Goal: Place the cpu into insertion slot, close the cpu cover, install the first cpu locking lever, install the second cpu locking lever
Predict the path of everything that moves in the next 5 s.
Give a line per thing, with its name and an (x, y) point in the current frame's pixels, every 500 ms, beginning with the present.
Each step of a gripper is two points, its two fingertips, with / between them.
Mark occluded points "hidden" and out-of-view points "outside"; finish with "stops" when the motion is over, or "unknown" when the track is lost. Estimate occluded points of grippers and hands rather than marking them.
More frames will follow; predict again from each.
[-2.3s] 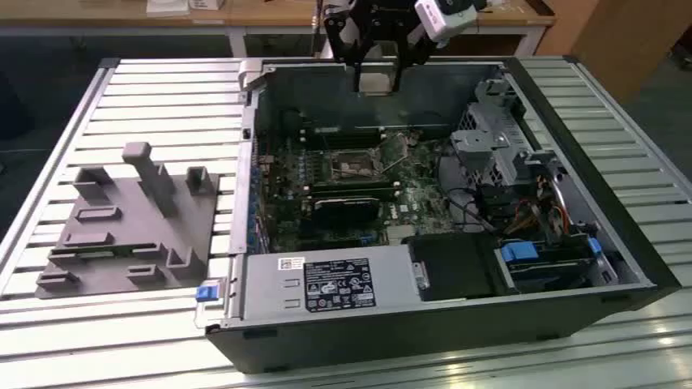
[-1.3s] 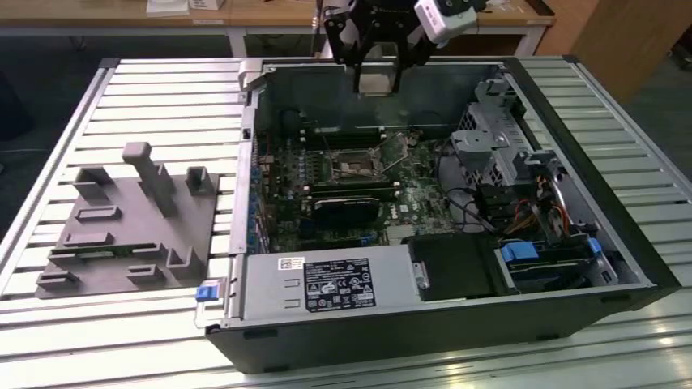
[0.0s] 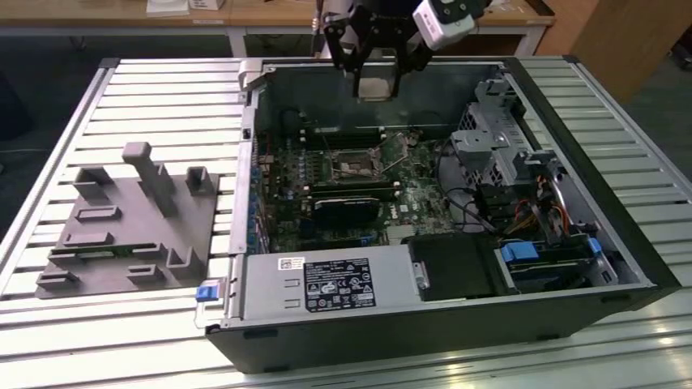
silver square CPU: (375, 88) (374, 90) (374, 93) (373, 96) (372, 101) (370, 105) (369, 110) (368, 115) (367, 120) (365, 126) (365, 129)
gripper: (389, 105)/(357, 106) (388, 107)/(357, 108) (388, 109)/(357, 110) (387, 112)/(356, 112) (386, 116)/(355, 116) (384, 121)/(354, 121) (382, 126)/(352, 126) (381, 130)/(352, 130) (380, 134)/(351, 135) (379, 138)/(351, 139) (378, 142)/(350, 143)

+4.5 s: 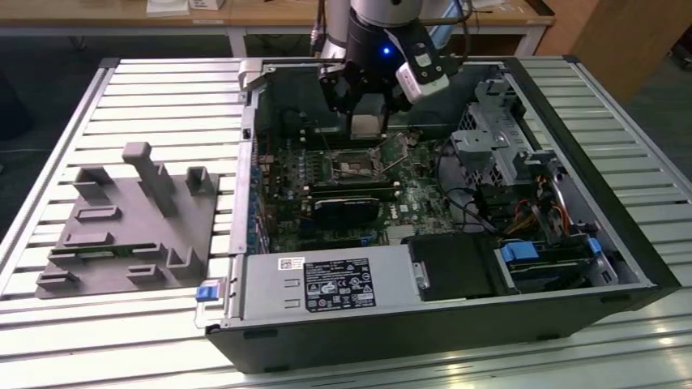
silver square CPU: (365, 126) (365, 129) (364, 132) (363, 135) (362, 138) (362, 142) stops
gripper: (379, 138)/(351, 139) (378, 142)/(350, 143) (377, 144)/(350, 145) (376, 147)/(349, 148) (375, 150)/(348, 151) (374, 153)/(348, 154) stops

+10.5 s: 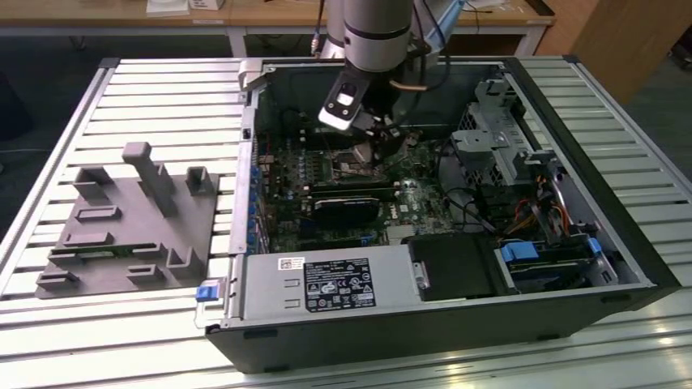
gripper: (376, 171)/(363, 152) (375, 172)/(364, 153) (375, 173)/(366, 153) (374, 174)/(367, 154) (373, 175)/(369, 154) (373, 175)/(369, 155) (370, 176)/(366, 156) (367, 177)/(363, 157) (365, 178)/(361, 158) stops

